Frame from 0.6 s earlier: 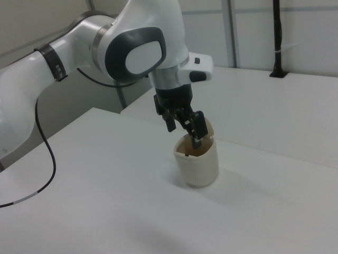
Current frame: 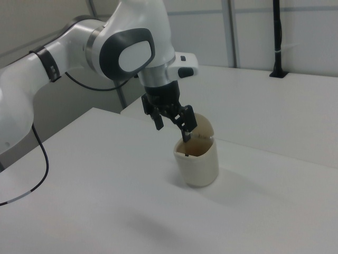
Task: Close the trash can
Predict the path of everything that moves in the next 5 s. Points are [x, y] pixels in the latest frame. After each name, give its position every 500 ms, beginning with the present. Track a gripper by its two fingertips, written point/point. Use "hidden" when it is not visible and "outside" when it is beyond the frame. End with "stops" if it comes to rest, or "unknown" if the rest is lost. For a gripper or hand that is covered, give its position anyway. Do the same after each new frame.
cream trash can lid: [198, 124] [198, 124] [198, 124] [198, 124] [197, 129] [195, 137] [194, 142] [194, 143] stops
gripper: [187, 140]/[163, 129] [209, 108]/[188, 101] [214, 105]/[205, 103] [209, 106]/[208, 106] [201, 119]/[201, 119] [197, 138]/[196, 138] [194, 148]/[194, 148] [192, 151]/[192, 151] [192, 150]/[191, 150] [190, 141]/[180, 138] [182, 148]/[161, 140]

